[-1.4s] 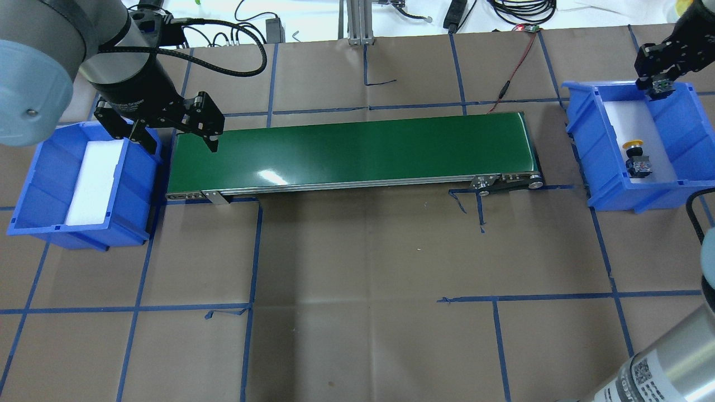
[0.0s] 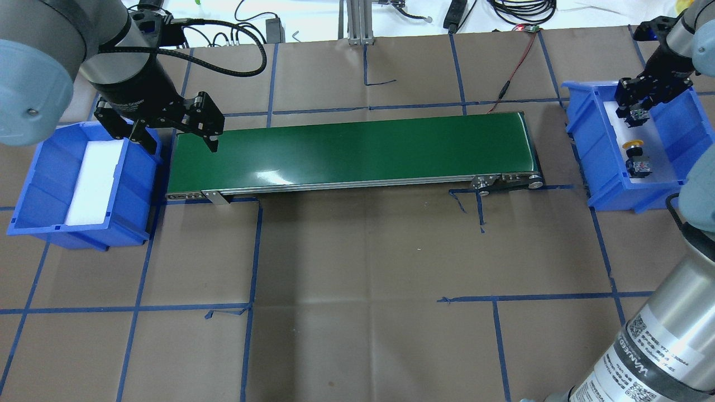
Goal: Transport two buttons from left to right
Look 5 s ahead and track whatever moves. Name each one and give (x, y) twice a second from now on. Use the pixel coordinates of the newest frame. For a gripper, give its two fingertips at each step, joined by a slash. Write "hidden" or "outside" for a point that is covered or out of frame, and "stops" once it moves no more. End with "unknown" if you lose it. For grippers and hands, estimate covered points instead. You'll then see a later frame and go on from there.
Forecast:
robot's right gripper: (623, 111)/(641, 110) (619, 115)/(637, 114) (617, 116)/(636, 115) (611, 109)/(640, 107) (624, 94)/(657, 90) (643, 61)/(693, 54) (552, 59)/(606, 58) (439, 122)/(496, 119) (458, 157)/(521, 156) (496, 178)/(561, 180) (497, 149)/(561, 151)

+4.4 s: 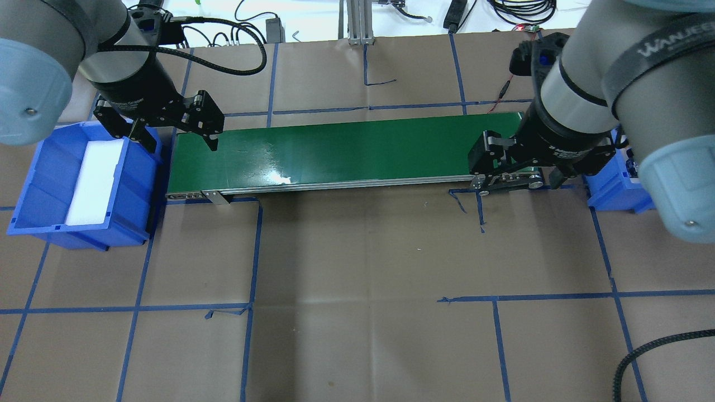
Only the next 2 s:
robot's right gripper: (491, 180)/(554, 182) (498, 152)/(563, 154) (492, 153)/(556, 155) stops

